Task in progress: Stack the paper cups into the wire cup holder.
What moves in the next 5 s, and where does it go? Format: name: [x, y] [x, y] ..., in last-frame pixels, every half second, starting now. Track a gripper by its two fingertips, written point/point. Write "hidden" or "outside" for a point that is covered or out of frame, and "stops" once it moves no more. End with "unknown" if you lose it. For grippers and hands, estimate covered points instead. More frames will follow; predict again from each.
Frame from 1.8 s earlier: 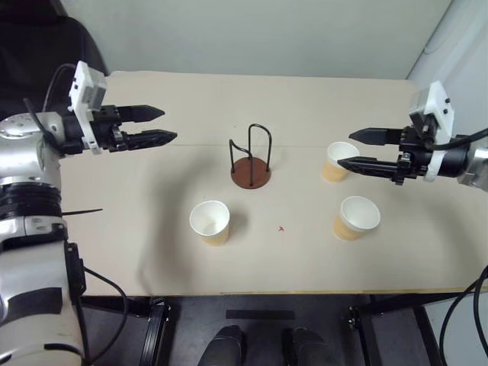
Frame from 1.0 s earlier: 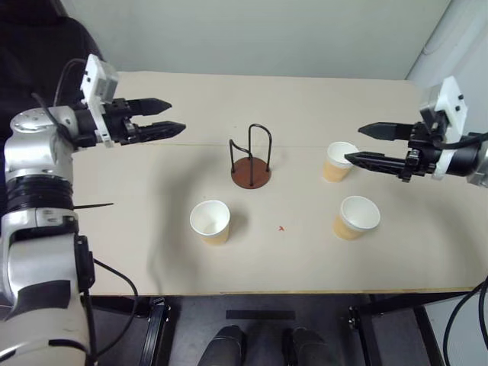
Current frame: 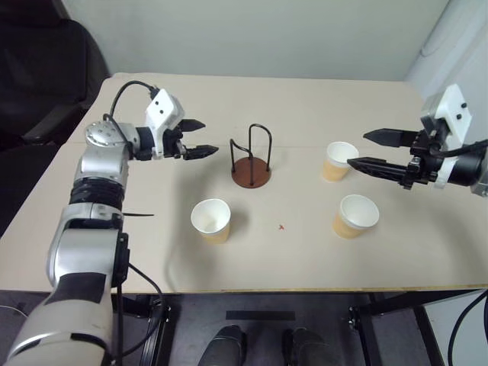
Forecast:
wire cup holder with wooden base: [251, 162] [252, 162] [252, 162] [253, 162] [258, 164] [269, 171] [277, 192] [283, 212] [287, 222] stops
left gripper: [206, 126]/[219, 149] [212, 131]/[226, 150] [218, 136]/[234, 152] [233, 139]/[247, 152] [252, 145]/[257, 153] [266, 150]/[268, 155] [278, 170]/[278, 173] [287, 190]/[286, 193] [291, 201]/[291, 204] [295, 190]/[293, 216] [290, 185]/[284, 217]
right gripper: [363, 136]/[346, 161] [364, 133]/[347, 157] [364, 130]/[348, 154] [364, 129]/[348, 153] [365, 132]/[349, 158] [366, 145]/[352, 172] [377, 145]/[363, 174] [385, 147]/[371, 177] [384, 165]/[373, 194] [387, 159]/[374, 188] [387, 158]/[374, 188]

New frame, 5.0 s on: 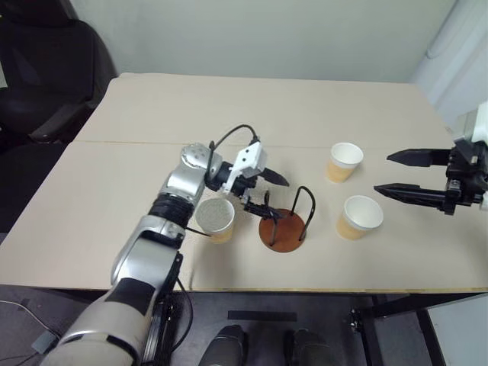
tan and white paper cup: [345, 162] [345, 162] [345, 162] [345, 162] [343, 161] [341, 161] [340, 161] [341, 161] [339, 154] [325, 140] [313, 149]
left gripper: [290, 185]/[284, 217] [274, 183]/[268, 215] [260, 166]/[256, 198] [245, 149]/[244, 181] [229, 136]/[230, 167] [221, 137]/[222, 169] [220, 142]/[220, 174] [222, 153]/[217, 187] [223, 163]/[213, 199] stops
right gripper: [387, 158]/[374, 188] [382, 159]/[369, 189] [379, 153]/[365, 182] [376, 147]/[361, 175] [374, 144]/[359, 170] [360, 146]/[347, 171] [348, 152]/[339, 176] [342, 162]/[337, 176] [336, 163]/[332, 167] [324, 152]/[320, 157] [314, 164]/[308, 170]

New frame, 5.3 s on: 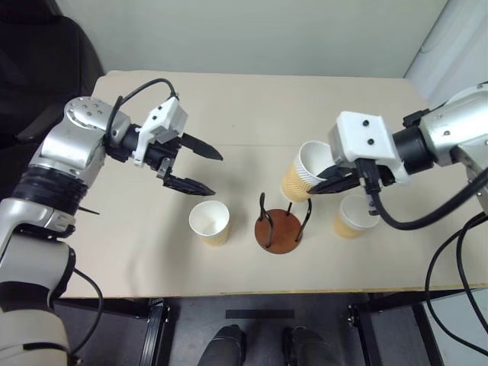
tan and white paper cup: [308, 171] [302, 188] [281, 217] stops
tan and white paper cup: [357, 217] [357, 217] [357, 217] [359, 217] [355, 215] [355, 215] [353, 216] [340, 169] [324, 128] [305, 162] [300, 177]
left gripper: [223, 159]/[216, 194] [223, 160]/[217, 194] [225, 159]/[218, 193] [228, 155]/[222, 189] [233, 154]/[226, 189] [230, 156]/[223, 191] [229, 160]/[220, 195] [231, 163]/[221, 198] [232, 164]/[222, 199] stops
right gripper: [313, 185]/[307, 191] [308, 201]/[302, 207] [295, 170]/[296, 210] [338, 148]/[323, 188] [368, 201]/[360, 240] [352, 208]/[349, 246] [348, 221]/[343, 233] [337, 182]/[331, 188] [321, 145]/[315, 152] [304, 175]/[297, 182] [299, 190]/[293, 197]

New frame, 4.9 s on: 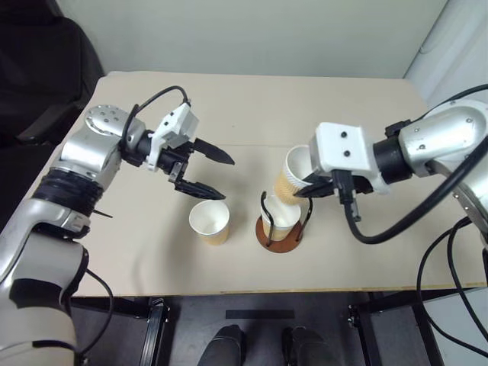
tan and white paper cup: [300, 174] [297, 188] [285, 207] [283, 211] [283, 211] [283, 211] [285, 211] stops
tan and white paper cup: [210, 222] [210, 222] [210, 222] [210, 222] [210, 222] [210, 222] [211, 221] [211, 221] [211, 221] [216, 212] [221, 201]
left gripper: [235, 163]/[226, 198] [236, 162]/[227, 197] [236, 162]/[227, 197] [232, 164]/[222, 198] [225, 167]/[214, 200] [218, 173]/[207, 204] [223, 180]/[211, 210] [225, 188]/[213, 218] [225, 191]/[212, 220] [230, 185]/[222, 201] [233, 176]/[231, 184]
right gripper: [300, 188]/[294, 194] [297, 201]/[291, 207] [283, 199]/[286, 224] [282, 176]/[282, 217] [292, 153]/[282, 195] [297, 136]/[281, 180] [299, 165]/[286, 212] [297, 166]/[284, 213] [297, 165]/[284, 212] [306, 167]/[293, 213] [315, 169]/[304, 214]

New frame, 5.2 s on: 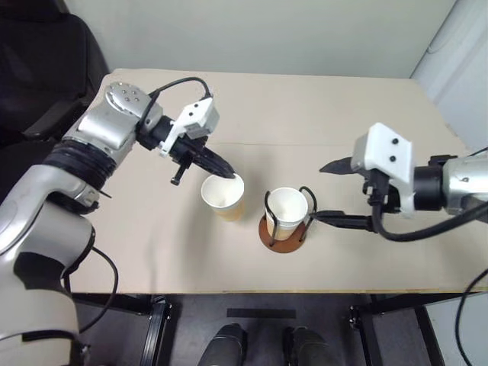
wire cup holder with wooden base: [285, 223] [285, 223] [290, 224] [299, 226] [301, 226] [303, 226] [303, 226] [301, 226] [300, 225] [298, 225] [295, 224]
tan and white paper cup: [286, 217] [286, 217] [291, 217] [299, 218] [301, 219] [302, 219] [302, 219] [301, 218] [300, 217] [298, 217] [295, 216]
tan and white paper cup: [287, 211] [287, 211] [292, 212] [301, 213] [303, 213] [304, 213] [304, 213] [303, 213] [301, 212] [300, 211] [297, 210]
tan and white paper cup: [223, 196] [234, 184] [252, 165] [268, 153] [281, 153] [306, 162] [303, 176] [301, 189] [302, 199] [302, 206] [300, 205]
left gripper: [235, 173]/[234, 178] [245, 159]/[244, 164] [264, 139]/[263, 144] [280, 126]/[279, 131] [295, 126]/[294, 131] [321, 133]/[320, 139] [319, 150]/[318, 155] [318, 163]/[316, 169] [323, 156]/[316, 173] [287, 118]/[284, 148] [219, 91]/[235, 114]
right gripper: [319, 170]/[308, 215] [356, 171]/[348, 214] [374, 157]/[363, 205] [383, 152]/[368, 203] [387, 155]/[371, 206] [395, 156]/[377, 207] [396, 158]/[377, 209] [397, 160]/[377, 210] [396, 158]/[375, 208] [395, 149]/[371, 188] [395, 141]/[367, 165]

